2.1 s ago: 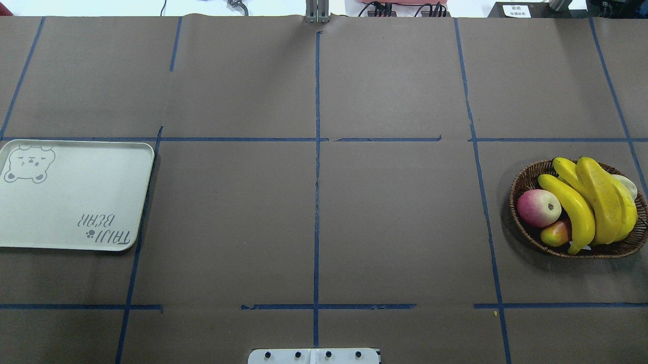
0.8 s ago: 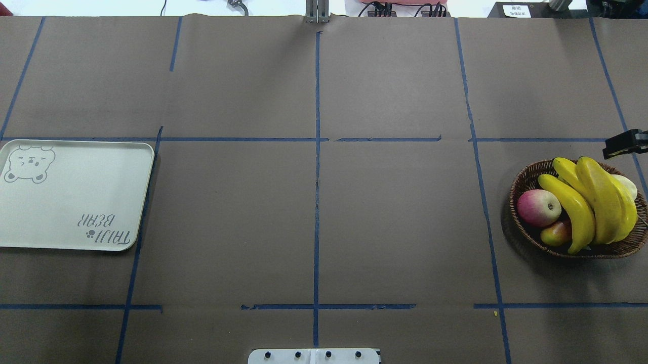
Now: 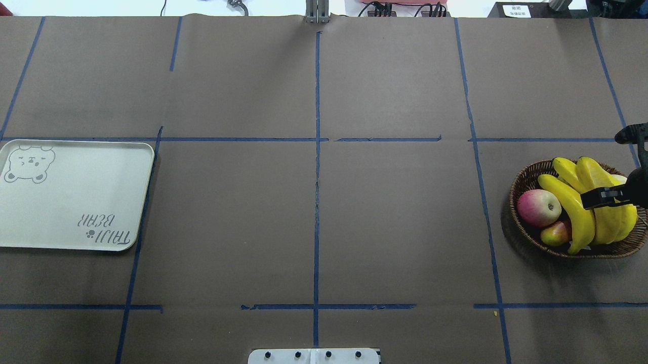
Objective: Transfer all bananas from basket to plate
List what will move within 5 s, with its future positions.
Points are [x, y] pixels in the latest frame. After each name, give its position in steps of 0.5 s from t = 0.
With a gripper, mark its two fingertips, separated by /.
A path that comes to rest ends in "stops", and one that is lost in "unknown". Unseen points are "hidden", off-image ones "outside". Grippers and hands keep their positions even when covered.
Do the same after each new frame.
dark yellow banana: [602, 198] [603, 198] [604, 199] [604, 201] [609, 193] [617, 178] [578, 158] [477, 144] [386, 136] [336, 130] [296, 124]
robot's left gripper: outside outside outside outside outside outside outside outside outside [3, 89]/[35, 83] [68, 84]/[99, 66]
robot's right gripper: [586, 204]/[631, 199] [596, 219]/[633, 214] [599, 222]/[631, 218] [603, 223]/[624, 220] [613, 219]/[633, 215] [624, 202]/[645, 195] [564, 173]/[582, 166] [470, 160]/[488, 156] [379, 157]/[396, 156] [329, 151]/[345, 152] [287, 143]/[304, 146]

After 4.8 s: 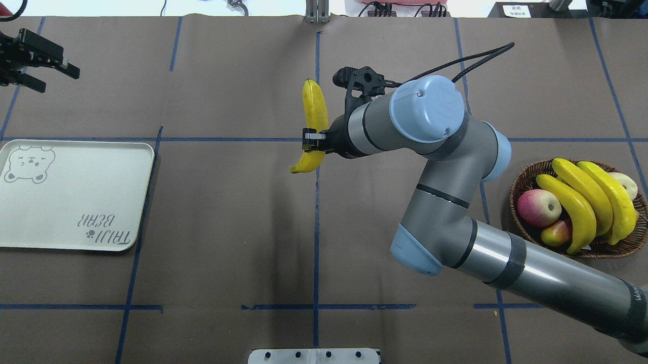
dark yellow banana: [315, 126] [273, 121] [248, 122] [235, 126] [229, 128] [227, 128] [226, 129] [224, 128] [203, 126] [142, 140] [58, 167]
robot's left gripper: [45, 88]/[77, 76] [104, 82]/[135, 62] [172, 95]/[204, 76] [201, 101]/[233, 82] [223, 113]/[255, 96] [236, 117]/[257, 107] [239, 117]/[252, 110] [237, 115]/[249, 109] [215, 106]/[227, 99] [145, 112]/[156, 105] [64, 148]/[75, 141]
robot's right gripper: [306, 147]/[323, 149] [264, 141]/[281, 144] [239, 143]/[257, 146] [226, 148]/[245, 150] [219, 147]/[238, 150] [218, 147]/[237, 150] [215, 145]/[235, 148] [203, 139]/[248, 147] [234, 133]/[277, 141] [306, 130]/[344, 139] [362, 129]/[402, 131]

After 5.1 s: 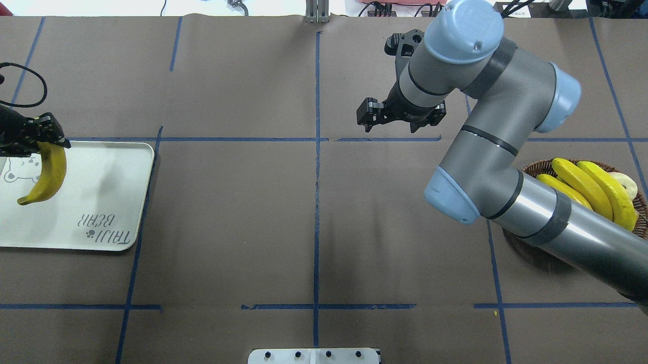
dark yellow banana: [49, 170] [21, 179] [7, 184] [16, 184] stops
robot's left gripper: [57, 150]/[69, 144] [18, 164]/[30, 158] [10, 169]/[22, 163] outside/[18, 151] outside/[8, 119] outside/[13, 107] stops
robot's right gripper: [368, 129]/[409, 129] [409, 129]/[453, 122] [411, 131]/[454, 124] [411, 131]/[454, 124] [442, 136]/[486, 128] [522, 158]/[566, 144] [579, 174]/[620, 164] [601, 191]/[635, 184] [602, 200]/[634, 196] [612, 210]/[643, 206] [617, 213]/[647, 208]

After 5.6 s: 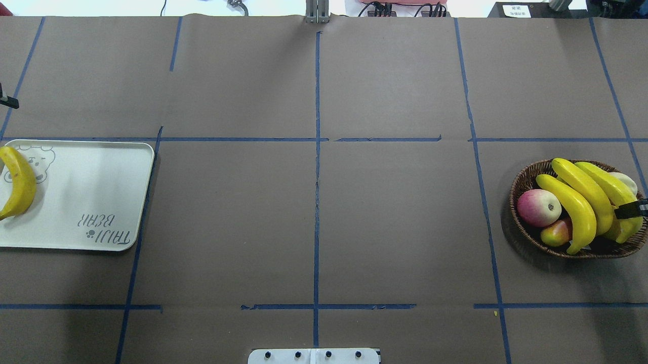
bright yellow banana: [618, 197] [622, 192] [626, 181] [629, 163] [595, 121] [519, 105] [470, 100] [386, 101] [301, 102] [262, 103] [258, 105]
robot's left gripper: outside/[16, 106] outside/[16, 106] outside/[17, 106] outside/[21, 102] [3, 109]/[31, 93] [47, 100]/[73, 87] [116, 89]/[142, 64] [173, 81]/[197, 47] [228, 90]/[252, 53] [248, 103]/[273, 68] [257, 106]/[278, 78]
robot's right gripper: [617, 214]/[644, 210] [617, 215]/[640, 211] [623, 211]/[638, 208] [647, 182]/outside [610, 143]/[623, 138] [509, 127]/[520, 123] [400, 132]/[413, 129] [317, 129]/[332, 129] [265, 121]/[281, 124] [249, 126]/[265, 129] [246, 127]/[262, 131]

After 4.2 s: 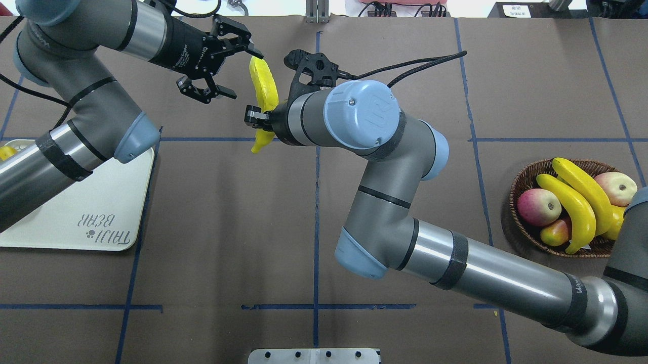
bright yellow banana: [264, 102] [260, 104] [256, 106] [254, 107] [241, 108] [206, 111] [141, 130] [75, 161] [45, 174] [38, 178] [39, 178]
robot's left gripper: [238, 95]/[262, 59] [253, 107]/[278, 72] [261, 103]/[275, 85] [262, 102]/[271, 89] [256, 103]/[265, 91] [212, 105]/[220, 93] [143, 119]/[151, 109] [78, 150]/[88, 143] [51, 164]/[63, 157] [32, 161]/[46, 154] [8, 153]/[37, 138]
robot's right gripper: [256, 123]/[271, 127] [246, 126]/[263, 130] [246, 126]/[262, 130] [242, 124]/[263, 129] [236, 115]/[279, 127] [310, 111]/[351, 124] [389, 117]/[434, 123] [432, 134]/[476, 132] [437, 137]/[481, 134] stops

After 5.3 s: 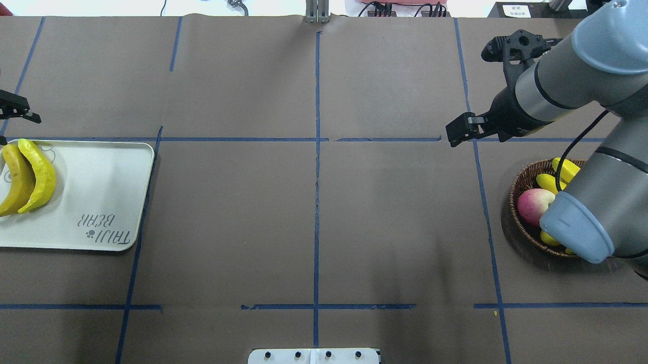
curved yellow banana: [574, 210] [574, 210] [574, 210] [574, 210] [572, 210] [566, 210] [566, 205] [582, 197] [590, 185] [519, 150] [477, 136]
red apple: [539, 207] [539, 207] [539, 207] [539, 207] [538, 207] [537, 206] [534, 204] [548, 189] stops
robot's left gripper: [6, 141]/[38, 121] [27, 117]/[58, 98] [31, 113]/[62, 93] [31, 112]/[62, 92] [31, 112]/[62, 92] [31, 112]/[62, 93] [31, 113]/[62, 93] [34, 113]/[65, 94] [36, 113]/[67, 94] [49, 107]/[79, 89] [83, 96]/[112, 76]
robot's right gripper: [453, 143]/[497, 138] [516, 177]/[558, 166] [558, 198]/[598, 195] [569, 201]/[604, 203] [560, 211]/[594, 213] [556, 218]/[581, 219] [558, 217]/[576, 217] [574, 210]/[592, 210] [583, 193]/[601, 193] [515, 165]/[531, 163] [429, 148]/[447, 144]

